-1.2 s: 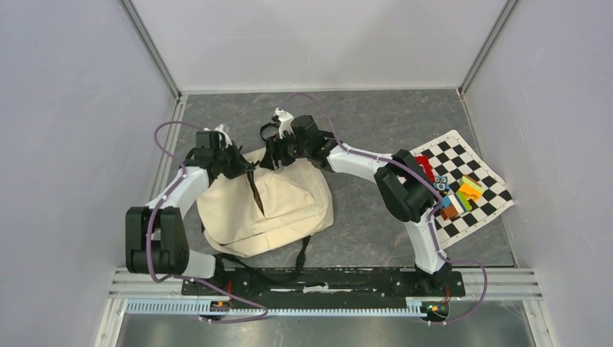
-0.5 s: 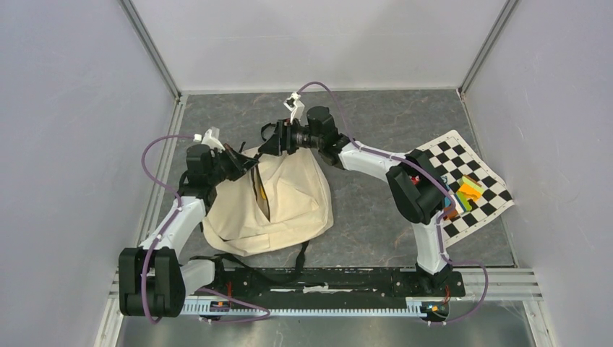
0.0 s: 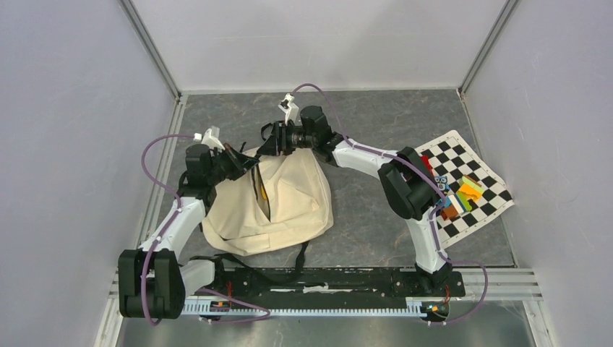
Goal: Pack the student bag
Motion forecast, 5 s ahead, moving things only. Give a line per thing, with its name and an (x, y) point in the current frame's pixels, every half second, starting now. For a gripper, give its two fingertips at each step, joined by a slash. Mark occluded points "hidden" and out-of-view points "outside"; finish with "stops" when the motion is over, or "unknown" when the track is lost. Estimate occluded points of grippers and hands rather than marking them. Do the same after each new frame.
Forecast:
robot's left gripper: (258, 160)/(258, 160) (256, 163)/(259, 162) (245, 161)/(254, 156) (249, 167)/(256, 163) (254, 166)/(254, 166) (254, 164)/(254, 164) (255, 164)/(255, 164) (251, 165)/(257, 162) (230, 157)/(253, 148) (201, 157)/(228, 149) (199, 170)/(226, 163)
robot's right gripper: (258, 153)/(263, 151) (258, 157)/(258, 157) (257, 165)/(257, 165) (257, 178)/(257, 178) (259, 186)/(259, 186) (267, 202)/(267, 202) (271, 226)/(271, 226) (273, 231)/(273, 231) (291, 213)/(306, 193) (369, 167)/(397, 157) (389, 167)/(420, 161)

